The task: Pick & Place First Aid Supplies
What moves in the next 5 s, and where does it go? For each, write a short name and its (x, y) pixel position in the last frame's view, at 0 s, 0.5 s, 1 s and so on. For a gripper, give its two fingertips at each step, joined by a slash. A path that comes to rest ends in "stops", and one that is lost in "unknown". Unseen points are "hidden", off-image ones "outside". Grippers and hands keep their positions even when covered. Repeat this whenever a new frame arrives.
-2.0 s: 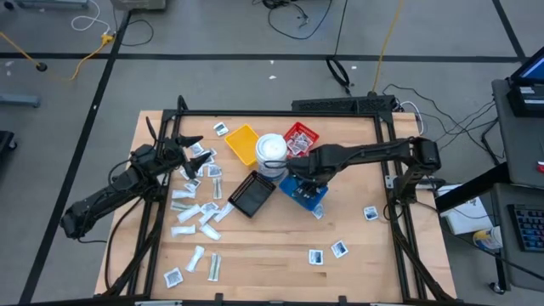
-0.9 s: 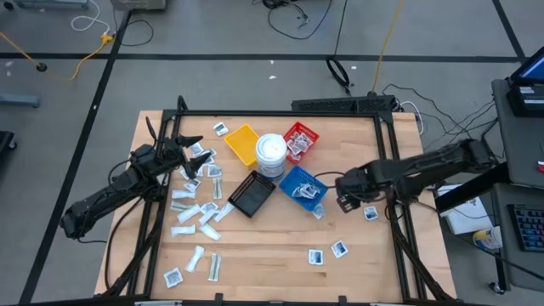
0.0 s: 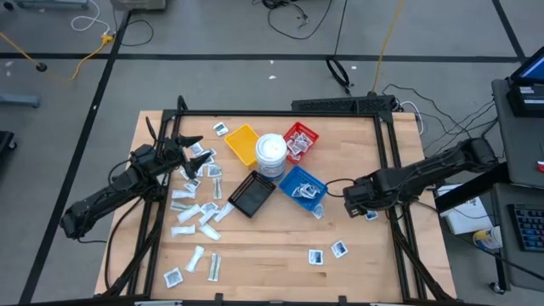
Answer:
white and blue square packet: (371, 212) (371, 212) (370, 211) (368, 210) hidden hidden hidden hidden hidden (305, 191) (305, 191)
robot's right gripper: (361, 209)/(370, 206) (362, 215)/(369, 213) (363, 215)/(363, 215) (365, 207)/(365, 207) (352, 199)/(352, 199) (318, 188)/(318, 188) (312, 185)/(312, 185) (307, 190)/(307, 189) (308, 195)/(311, 187) (311, 194)/(317, 187) (317, 205)/(324, 199)

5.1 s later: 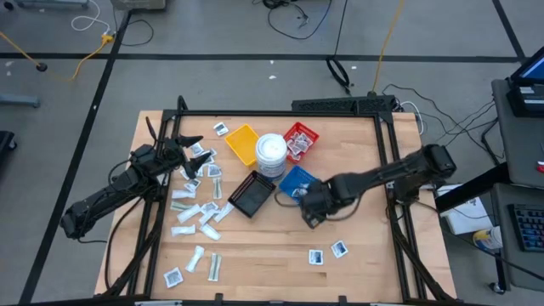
robot's right gripper: (319, 211)/(326, 205) (331, 239)/(339, 233) (336, 252)/(342, 246) (336, 252)/(343, 246) (341, 248)/(341, 248) (338, 236)/(338, 236) (340, 216)/(340, 216) (324, 200)/(324, 200) (310, 183)/(310, 183) (307, 188)/(307, 188) (305, 191)/(307, 187)

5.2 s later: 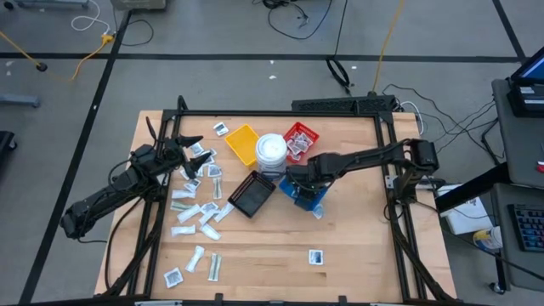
robot's right gripper: (304, 193)/(308, 184) (306, 201)/(313, 191) (312, 207)/(319, 197) (320, 212)/(327, 203) (316, 216)/(322, 208) (318, 212)/(319, 210) (327, 215)/(327, 215) (343, 204)/(343, 204) (316, 185)/(316, 185) (313, 184)/(313, 184) (313, 189)/(317, 182)

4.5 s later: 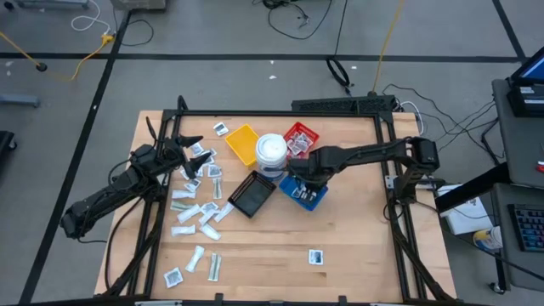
robot's right gripper: (313, 184)/(313, 184) (313, 189)/(317, 182) (319, 196)/(326, 188) (318, 225)/(326, 217) (310, 255)/(319, 247) (311, 262)/(319, 253) (307, 262)/(312, 256) (312, 254)/(312, 253) (317, 226)/(317, 226) (313, 185)/(313, 185) (304, 183)/(304, 183)

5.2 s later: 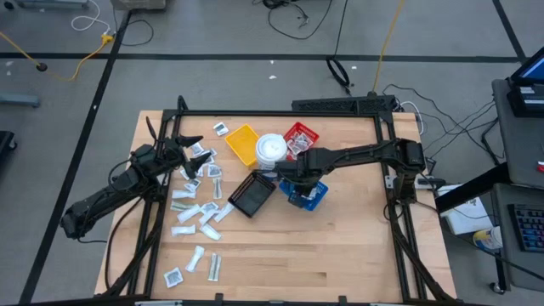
robot's left gripper: (203, 137)/(211, 153) (203, 137)/(211, 153) (203, 137)/(211, 153) (203, 137)/(211, 153) (203, 137)/(211, 153) (203, 137)/(211, 153) (203, 137)/(211, 153) (203, 137)/(211, 153) (204, 137)/(211, 152) (192, 146)/(204, 152) (202, 162)/(219, 160)
robot's right gripper: (302, 187)/(303, 184) (300, 190)/(305, 179) (306, 183)/(309, 171) (323, 160)/(327, 147) (345, 140)/(352, 130) (347, 147)/(354, 139) stops

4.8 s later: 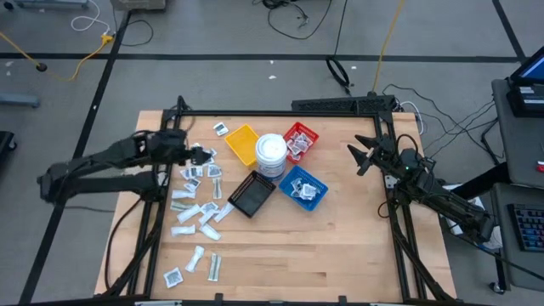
long wrapped bandage: (217, 188) (217, 188) (217, 188) (216, 188) (215, 189) (212, 190) (205, 193) (211, 194) (238, 193) (240, 194) hidden
white wipes canister: (271, 156) (271, 156) (271, 156) (271, 156) (271, 156) (271, 156) (271, 156) (274, 156) (286, 156) (279, 160) (279, 160)
robot's left gripper: (198, 154)/(213, 155) (202, 179)/(222, 177) (193, 183)/(215, 181) (207, 186)/(227, 184) (210, 186)/(219, 185) (214, 186)/(215, 186) (201, 192)/(201, 192) (214, 192)/(214, 192) (240, 191)/(240, 191) (245, 187)/(245, 187) (243, 193)/(250, 198)

